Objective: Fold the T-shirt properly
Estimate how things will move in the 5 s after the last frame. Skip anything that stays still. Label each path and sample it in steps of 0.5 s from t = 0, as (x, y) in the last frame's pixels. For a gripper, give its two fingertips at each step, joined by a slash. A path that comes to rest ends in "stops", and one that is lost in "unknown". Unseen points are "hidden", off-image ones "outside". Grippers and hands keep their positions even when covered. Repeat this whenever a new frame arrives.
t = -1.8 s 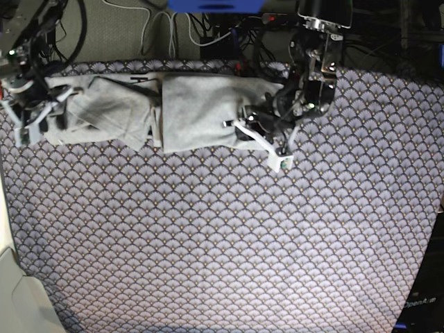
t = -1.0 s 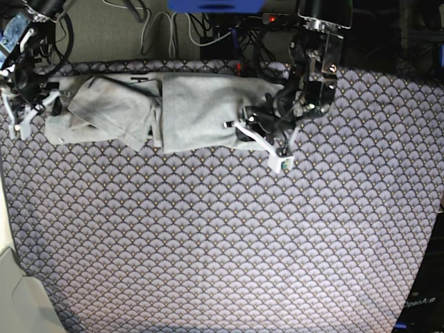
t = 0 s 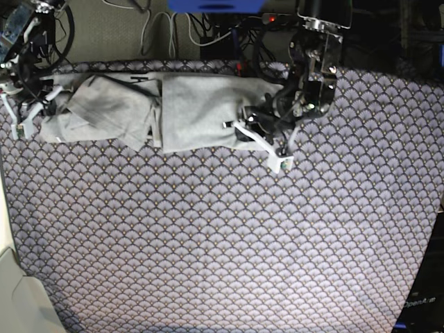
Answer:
grey T-shirt with black lettering: (165, 112) (167, 112) (176, 112) (196, 113) (204, 113) (212, 114) (221, 114) (216, 110) stops
robot's left gripper: (237, 136)/(237, 136) (237, 136)/(237, 136) (259, 157)/(258, 157) (283, 132)/(283, 132) (280, 134)/(280, 134) (320, 135)/(320, 136) (332, 141)/(332, 141) (332, 141)/(332, 142) (390, 134)/(390, 134) stops
robot's right gripper: (54, 111)/(52, 111) (59, 112)/(57, 112) (79, 105)/(76, 106) (118, 118)/(115, 119) (164, 128)/(161, 129) (233, 123)/(231, 125) (246, 120)/(244, 122) (268, 109)/(255, 125) (221, 131)/(207, 147) (237, 122)/(226, 138) (239, 132)/(228, 149)

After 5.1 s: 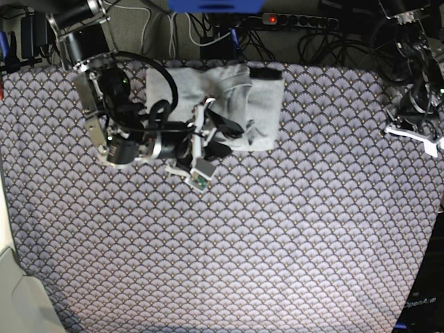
robot's left gripper: (389, 134)/(389, 134) (387, 133)/(387, 133) (386, 133)/(386, 133) (386, 134)/(386, 134) (386, 134)/(386, 134) (386, 133)/(386, 133) (381, 132)/(381, 132) (365, 138)/(365, 138) (365, 133)/(364, 133) (355, 131)/(355, 131) (307, 103)/(307, 103)
robot's right gripper: (239, 132)/(228, 149) (241, 129)/(231, 145) (237, 128)/(235, 131) (266, 144)/(265, 146) (271, 142)/(269, 144) (277, 149)/(270, 159) (278, 163)/(273, 176) (201, 147)/(200, 148) (199, 132)/(198, 133) (207, 148)/(206, 150) (143, 168)/(142, 169)

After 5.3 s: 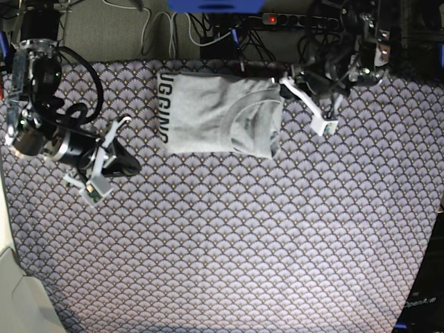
grey T-shirt with black lettering: (221, 113) (220, 115) (207, 126) (203, 132) (202, 134) (197, 136) (197, 135) (198, 135) (198, 135) (198, 136) (198, 141)
robot's left gripper: (281, 93)/(281, 93) (273, 100)/(273, 100) (258, 132)/(258, 132) (254, 172)/(254, 172) (299, 149)/(299, 150) (252, 148)/(252, 148) (241, 187)/(241, 187) (237, 207)/(236, 207) (322, 178)/(322, 178) (361, 162)/(361, 162) (362, 165)/(361, 165)
robot's right gripper: (138, 169)/(137, 170) (138, 168)/(137, 169) (137, 167)/(136, 168) (128, 162)/(127, 163) (115, 155)/(114, 156) (133, 139)/(132, 140) (156, 105)/(155, 106) (139, 102)/(138, 103) (158, 121)/(157, 122) (232, 101)/(231, 102) (220, 106)/(220, 106)

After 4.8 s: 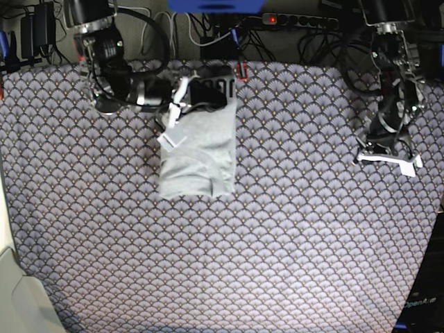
robot's left gripper: (361, 163)/(361, 163) (362, 165)/(361, 165) (362, 167)/(362, 168) (361, 155)/(361, 155) (362, 156)/(362, 156) (375, 158)/(374, 158) (383, 112)/(383, 112) (377, 51)/(377, 51) (347, 16)/(347, 16) (331, 7)/(331, 7) (319, 14)/(319, 14)
robot's right gripper: (223, 103)/(222, 103) (219, 113)/(218, 113) (214, 146)/(213, 147) (218, 166)/(217, 167) (228, 156)/(228, 157) (234, 161)/(234, 162) (178, 104)/(177, 105) (130, 64)/(129, 65) (105, 26)/(104, 27) outside outside

